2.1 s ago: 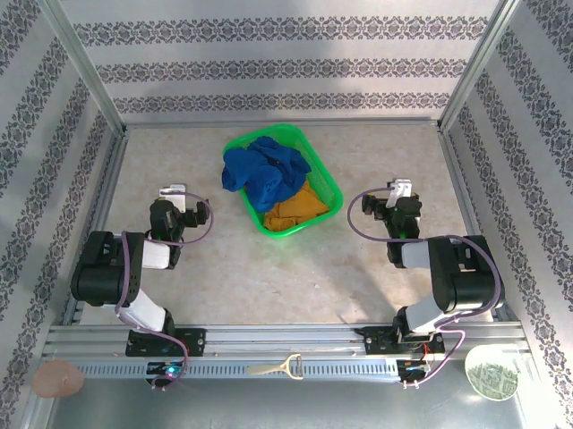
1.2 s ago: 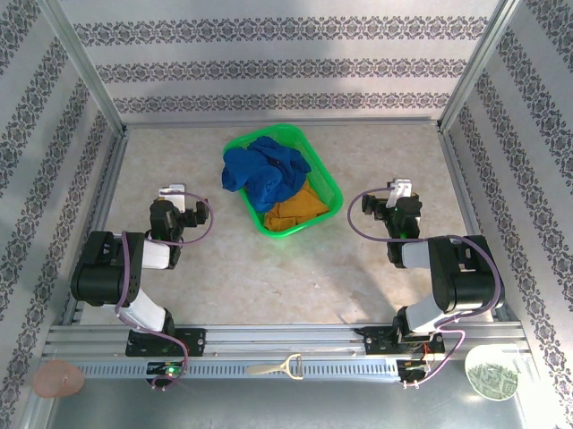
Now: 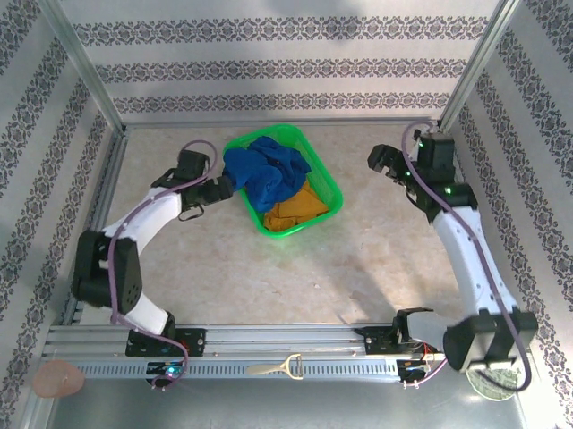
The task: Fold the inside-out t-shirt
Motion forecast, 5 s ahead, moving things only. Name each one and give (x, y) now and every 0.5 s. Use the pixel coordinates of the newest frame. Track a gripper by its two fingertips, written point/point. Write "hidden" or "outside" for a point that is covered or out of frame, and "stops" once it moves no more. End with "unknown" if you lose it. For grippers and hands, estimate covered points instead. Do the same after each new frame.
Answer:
blue t-shirt: (266, 172) (304, 154) (326, 144) (335, 153) (350, 168) (365, 179) (375, 173) (386, 167) (400, 160) (398, 162) (390, 142)
green plastic basket: (283, 181) (320, 159) (342, 146) (351, 156) (366, 172) (381, 185) (394, 182) (408, 179) (422, 172) stops
orange garment: (287, 194) (326, 171) (351, 156) (359, 167) (372, 184) (385, 197) (395, 191) (405, 184) (417, 178) stops
robot's left gripper: (196, 199)/(225, 190) (259, 187)/(287, 182) (252, 201)/(283, 199) (230, 211)/(262, 206) (237, 203)/(269, 198) (234, 201)/(265, 196) (225, 199)/(256, 192) (224, 199)/(255, 192) (222, 201)/(253, 192) (225, 208)/(255, 200) (227, 207)/(257, 199)
robot's right gripper: (378, 155)/(406, 169) (391, 168)/(418, 187) (360, 163)/(385, 176) (367, 152)/(386, 166) (384, 189)/(403, 205) (364, 162)/(385, 178) (278, 185)/(300, 189) (322, 179)/(344, 186) (332, 148)/(351, 158) (396, 133)/(419, 155) (398, 170)/(400, 172)

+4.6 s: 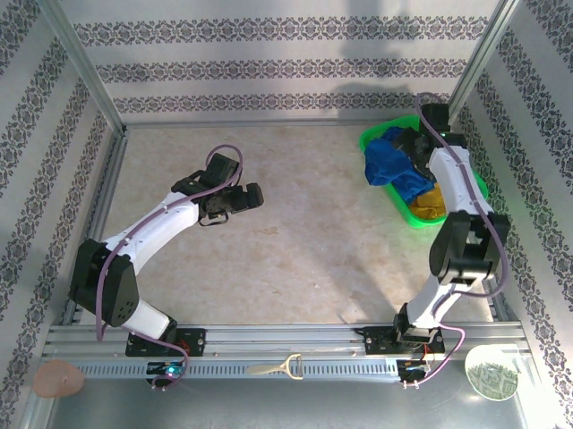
blue t-shirt: (397, 163) (388, 136) (354, 145) (281, 205) (281, 203) (281, 203) (274, 160) (269, 133) (274, 169) (282, 196) (283, 198)
robot's left gripper: (226, 208)/(256, 199) (228, 207)/(258, 199) (213, 196)/(242, 185) (201, 196)/(229, 184) (215, 202)/(242, 191) (237, 205)/(264, 199) (242, 173)/(242, 172) (207, 104)/(208, 103) (209, 114)/(217, 109) (208, 155)/(229, 143) (226, 237)/(253, 229)
robot's right gripper: (401, 146)/(424, 168) (401, 162)/(401, 162) (332, 113)/(332, 114) (275, 175)/(294, 182) (313, 158)/(333, 165) (305, 176)/(318, 177) (323, 143)/(324, 143) (343, 90)/(344, 90) (329, 113)/(329, 113) (336, 138)/(337, 138) (339, 149)/(340, 149)

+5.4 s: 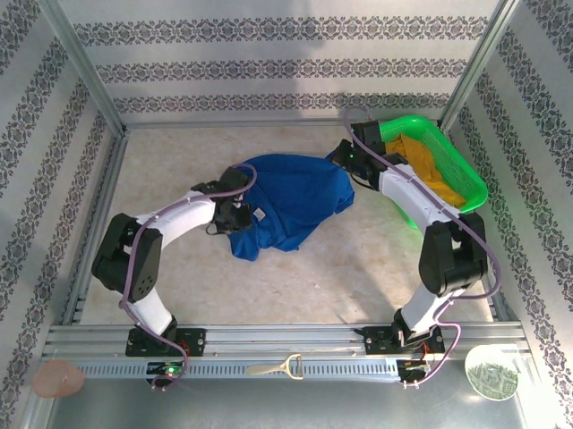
blue t-shirt: (285, 198) (283, 190) (281, 194) (279, 194) (280, 191) (284, 171) (283, 200) (281, 201) (281, 201) (285, 167) (283, 127)
robot's left gripper: (243, 226)/(243, 226) (214, 119)/(218, 117) (202, 182)/(227, 171) (229, 238)/(252, 225) (247, 227)/(248, 227) (229, 128)/(230, 128) (221, 198)/(239, 191) (213, 246)/(230, 236) (228, 229)/(231, 227) (193, 105)/(193, 105) (157, 40)/(157, 40)
robot's right gripper: (340, 156)/(340, 156) (342, 168)/(342, 168) (343, 169)/(361, 180) (338, 233)/(356, 242) (338, 228)/(339, 228) (355, 158)/(355, 158) (355, 192)/(356, 193) (356, 199)/(357, 199) (357, 198)/(358, 199) (375, 126)/(376, 127) (408, 59)/(408, 60)

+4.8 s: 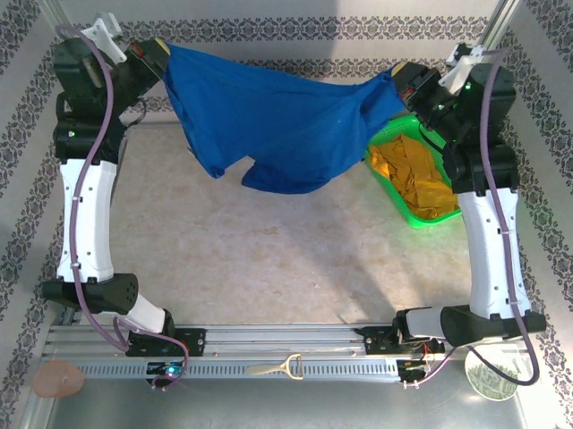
blue t-shirt: (279, 121) (288, 137) (285, 159) (282, 181) (278, 203) (278, 220) (278, 220) (276, 220) (264, 222) (252, 224) (244, 224)
robot's left gripper: (163, 47)/(163, 47) (161, 46)/(161, 46) (182, 38)/(182, 37) (159, 85)/(159, 85) (203, 246)/(203, 246) (187, 228)/(201, 215) (239, 177)/(257, 168) (216, 181)/(234, 171) (182, 217)/(198, 202) (198, 199)/(215, 183) (199, 225)/(218, 210)
robot's right gripper: (397, 69)/(397, 70) (407, 54)/(407, 54) (337, 27)/(337, 28) (345, 70)/(346, 70) (351, 247)/(352, 247) (355, 223)/(368, 232) (337, 230)/(349, 239) (319, 215)/(330, 224) (295, 182)/(307, 190) (278, 191)/(290, 196) (304, 201)/(313, 208)

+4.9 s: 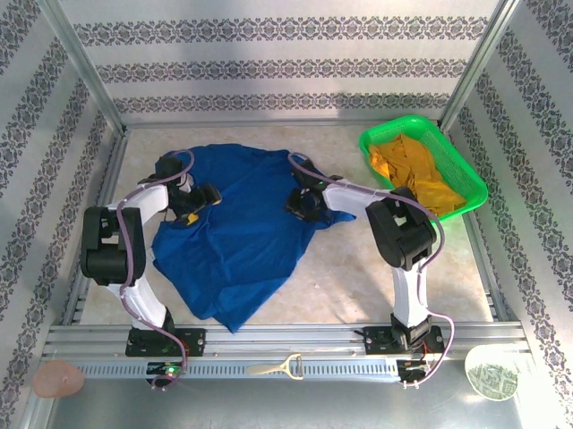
blue t-shirt: (242, 225) (255, 219) (268, 212) (275, 208) stops
robot's left gripper: (199, 216)/(218, 202) (211, 240)/(231, 225) (230, 220)/(252, 208) (221, 251)/(245, 239) (207, 222)/(233, 209) (201, 223)/(229, 212) (210, 235)/(239, 232) (211, 238)/(240, 237) (212, 239)/(241, 238) (214, 238)/(242, 239) (253, 249)/(279, 268)
robot's right gripper: (289, 210)/(299, 215) (327, 167)/(337, 173) (309, 194)/(321, 200) (317, 229)/(328, 235) (324, 220)/(336, 225) (337, 284)/(350, 294) (330, 286)/(344, 294) (313, 273)/(327, 283) (316, 278)/(332, 290) (315, 268)/(316, 269) (311, 239)/(311, 240)

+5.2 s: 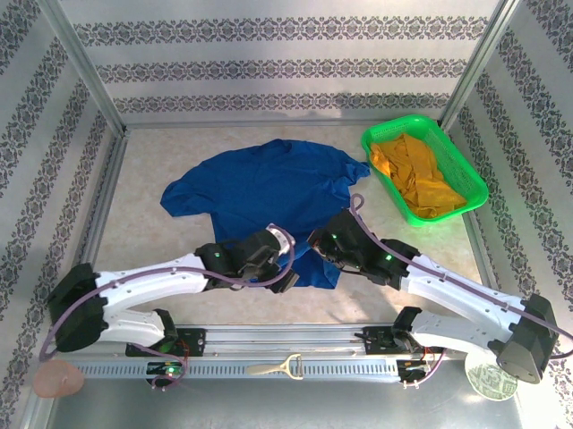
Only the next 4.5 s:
blue t-shirt: (273, 206) (276, 203) (278, 201) (278, 201) (282, 210) (284, 208) (285, 206) (292, 203) (297, 210) (301, 220)
robot's left gripper: (267, 252)/(291, 274) (286, 232)/(286, 232) (296, 216)/(297, 217) (296, 223)/(297, 223) (300, 208)/(301, 208) (303, 215)/(303, 215) (316, 220)/(316, 220) (332, 227)/(332, 227) (291, 197)/(292, 197) (313, 203)/(314, 204)
robot's right gripper: (311, 239)/(311, 239) (317, 238)/(323, 244) (300, 273)/(301, 274) (284, 231)/(285, 231) (290, 236)/(290, 237) (274, 213)/(274, 214) (267, 200)/(267, 200) (266, 170)/(270, 181) (281, 183)/(286, 194) (258, 172)/(264, 184)

